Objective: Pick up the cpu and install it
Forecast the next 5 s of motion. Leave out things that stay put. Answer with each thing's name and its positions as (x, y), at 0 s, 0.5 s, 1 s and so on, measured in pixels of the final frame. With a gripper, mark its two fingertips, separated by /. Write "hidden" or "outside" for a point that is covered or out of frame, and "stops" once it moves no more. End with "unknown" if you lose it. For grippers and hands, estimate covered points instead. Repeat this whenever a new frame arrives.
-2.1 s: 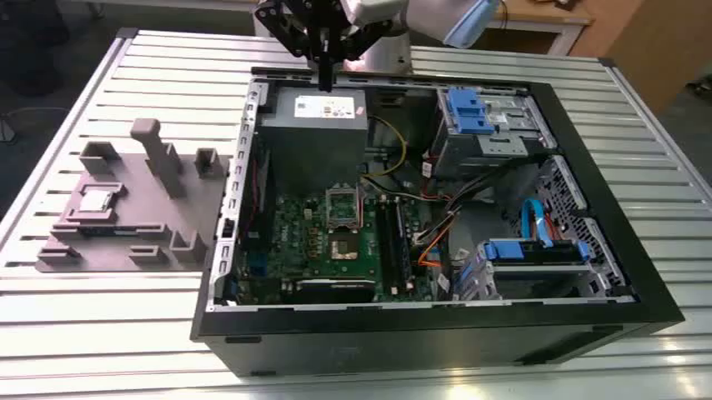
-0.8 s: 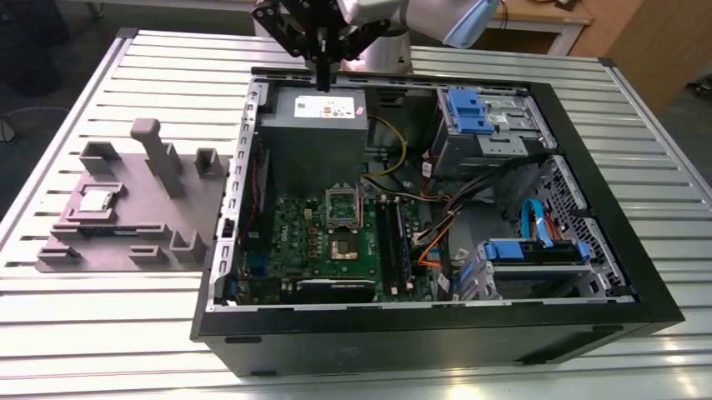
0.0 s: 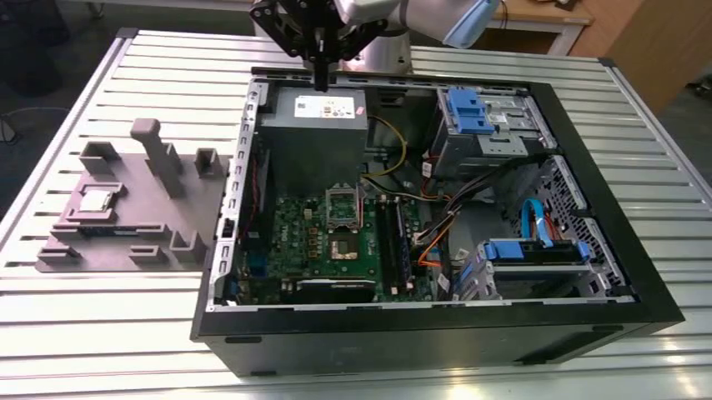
gripper: (323, 89)/(323, 89) (322, 89)/(321, 89) (321, 89)/(321, 89) (319, 89)/(319, 89) (318, 89)/(318, 89) (318, 89)/(317, 89) (317, 89)/(316, 89) (316, 89)/(316, 89) (292, 89)/(292, 89) (286, 89)/(286, 89) (281, 90)/(281, 90)

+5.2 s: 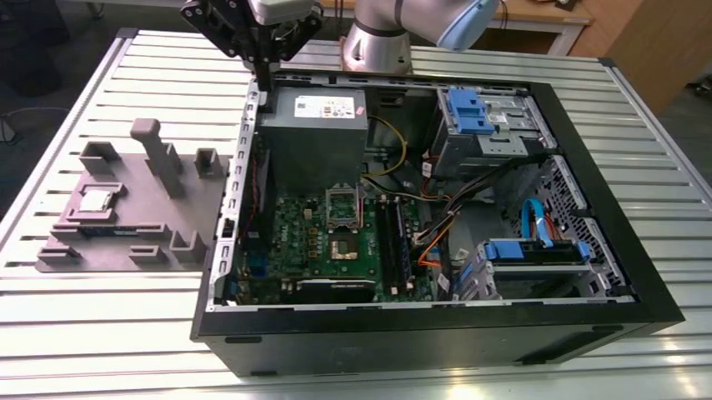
gripper: (268, 91)/(268, 91) (267, 91)/(267, 91) (251, 93)/(251, 93) (249, 93)/(249, 93) (246, 93)/(245, 93) (241, 93)/(241, 93) (238, 93)/(238, 93) (236, 93)/(236, 93) stops

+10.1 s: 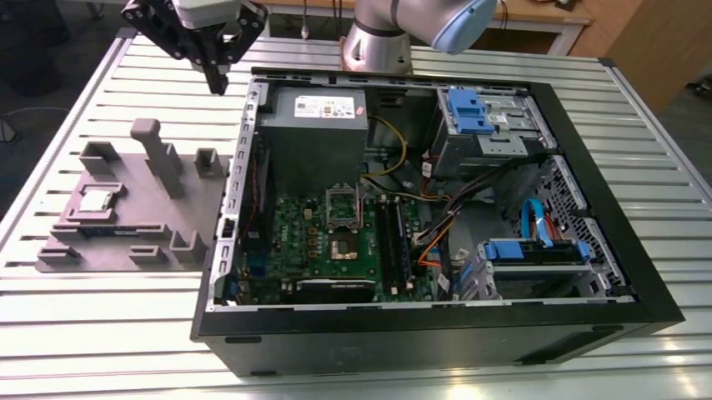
gripper: (221, 94)/(221, 94) (220, 94)/(220, 94) (219, 94)/(219, 94) (213, 94)/(212, 94) (211, 94)/(211, 94) (209, 94)/(209, 94) (207, 94)/(207, 94) (205, 94)/(205, 94) (203, 94)/(202, 94) stops

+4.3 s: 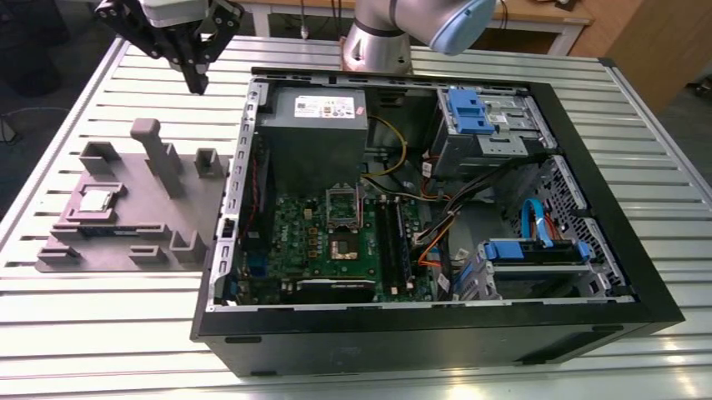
gripper: (201, 94)/(201, 94) (199, 94)/(199, 94) (198, 94)/(198, 94) (197, 94)/(196, 94) (194, 94)/(194, 94) (192, 94)/(192, 94) (191, 94)/(191, 94) stops

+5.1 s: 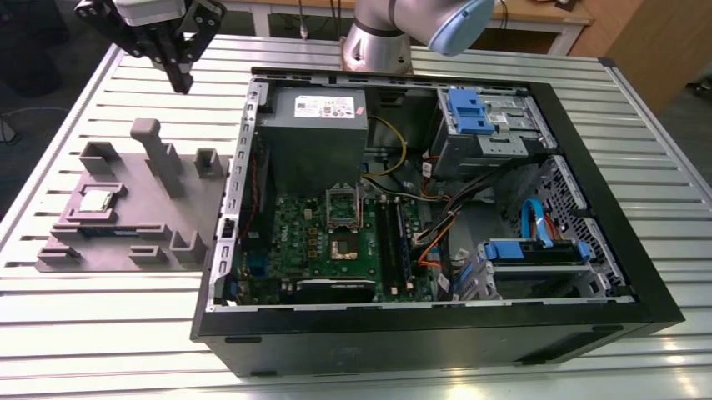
gripper: (186, 94)/(185, 94) (183, 94)/(183, 94) (180, 94)/(180, 94) (177, 94)/(177, 94) (174, 94)/(174, 94) (171, 93)/(171, 93) (168, 93)/(168, 93) (165, 93)/(165, 93) (163, 93)/(163, 93) stops

